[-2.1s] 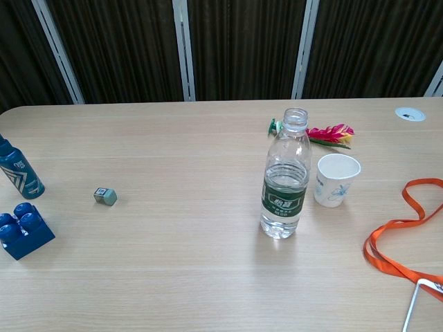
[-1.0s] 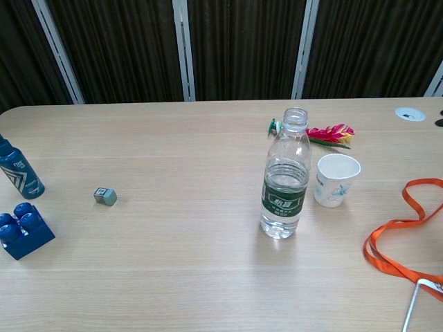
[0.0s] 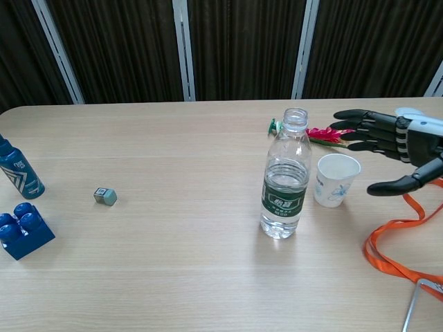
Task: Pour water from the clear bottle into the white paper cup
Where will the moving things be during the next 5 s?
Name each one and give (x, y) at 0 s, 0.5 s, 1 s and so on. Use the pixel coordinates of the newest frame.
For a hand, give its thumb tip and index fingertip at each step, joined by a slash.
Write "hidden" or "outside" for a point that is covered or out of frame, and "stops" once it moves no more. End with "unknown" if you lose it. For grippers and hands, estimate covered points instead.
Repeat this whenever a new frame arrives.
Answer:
clear water bottle with green label: (285, 178) (285, 178) (285, 178) (285, 178) (285, 178) (289, 179) (308, 154) (387, 119) (424, 128) (426, 143) (417, 140)
right robot hand: (367, 190)/(333, 115) (314, 190)/(287, 116) (285, 196)/(265, 127) (277, 209)/(260, 141) (271, 202)/(258, 141) (269, 194)/(256, 164) (286, 170)/(273, 145) (363, 140)/(349, 114) (401, 149)/(389, 121) (407, 163)/(396, 130) (401, 160)/(389, 119)

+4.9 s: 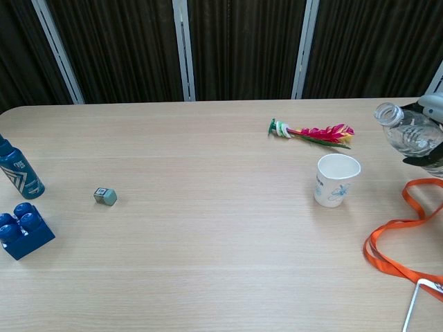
clear water bottle with green label: (419, 140) (404, 140) (402, 140) (406, 138) (406, 136) (408, 136) (411, 137) (413, 138) (412, 137) stops
right robot hand: (403, 160)/(391, 119) (390, 160)/(375, 119) (391, 161)/(374, 120) (397, 158)/(378, 118) (397, 156)/(377, 117) (400, 156)/(379, 117) (406, 155)/(383, 118) (408, 156)/(385, 120) (408, 155)/(384, 119) stops

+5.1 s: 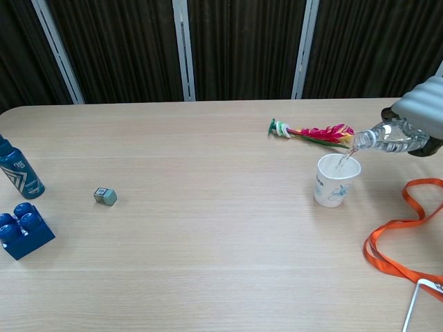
clear water bottle with green label: (410, 135) (408, 135) (410, 118) (414, 96) (369, 125) (312, 178) (304, 201) (304, 200) (304, 208) (303, 210) (306, 208)
right robot hand: (408, 152)/(382, 116) (399, 154)/(380, 116) (391, 140)/(385, 99) (388, 124)/(379, 94) (345, 159)/(328, 131) (293, 209)/(278, 183) (286, 229)/(271, 203) (285, 228)/(271, 201) (287, 236)/(268, 200) (298, 243)/(263, 177) (318, 252)/(277, 161)

